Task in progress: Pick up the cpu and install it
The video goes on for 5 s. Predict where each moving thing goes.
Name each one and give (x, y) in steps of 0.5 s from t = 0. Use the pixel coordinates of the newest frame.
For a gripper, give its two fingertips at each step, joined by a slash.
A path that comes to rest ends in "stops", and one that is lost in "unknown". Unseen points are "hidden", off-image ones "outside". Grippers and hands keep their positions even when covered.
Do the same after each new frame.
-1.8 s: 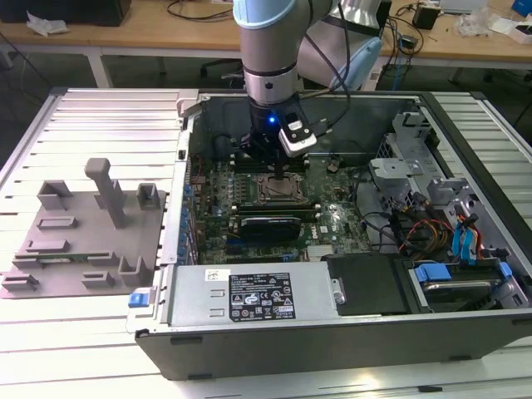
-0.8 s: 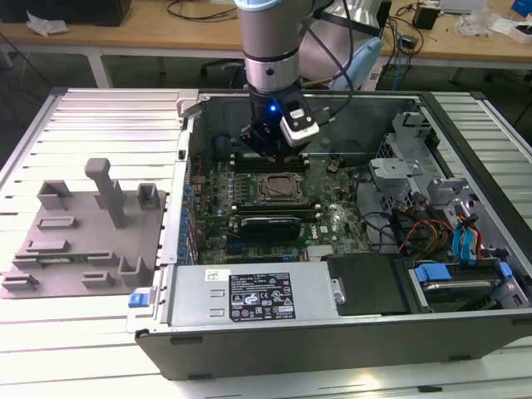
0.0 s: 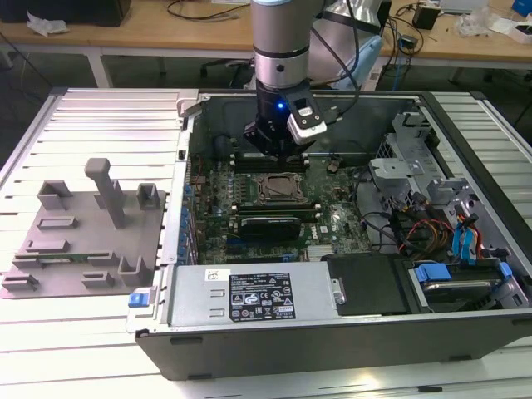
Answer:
gripper: (282, 171)/(282, 171) (282, 173)/(282, 173) (282, 174)/(282, 174) (283, 180)/(282, 180) (283, 182)/(283, 183) (283, 183)/(283, 183) (283, 183)/(283, 183) (284, 182)/(283, 182) (284, 176)/(284, 176) (282, 178)/(281, 178) (282, 183)/(282, 183)

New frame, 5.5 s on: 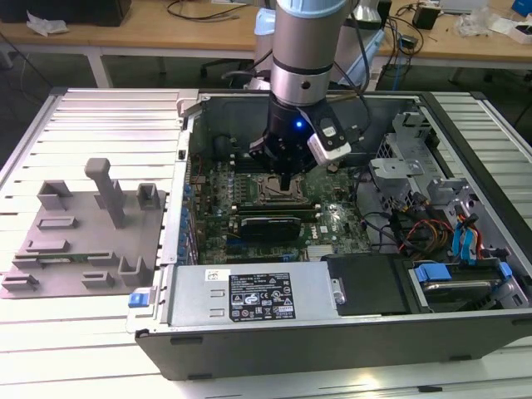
gripper: (284, 188)/(284, 188) (284, 192)/(284, 192) (283, 194)/(282, 194) (280, 196)/(280, 196) (275, 197)/(275, 197) (270, 201)/(270, 201) (264, 204)/(264, 204) (263, 202)/(262, 202) (262, 205)/(262, 205) (260, 203)/(260, 203) (258, 203)/(258, 203)

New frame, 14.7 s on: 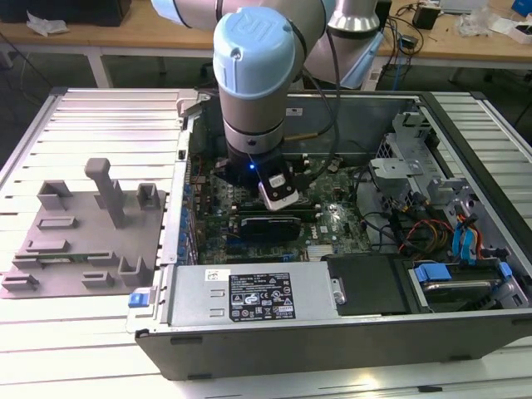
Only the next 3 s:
gripper: (255, 195)/(255, 195) (256, 197)/(256, 197) (266, 197)/(265, 197) (270, 192)/(270, 192) (277, 187)/(276, 187) (280, 185)/(280, 185) (280, 182)/(280, 182)

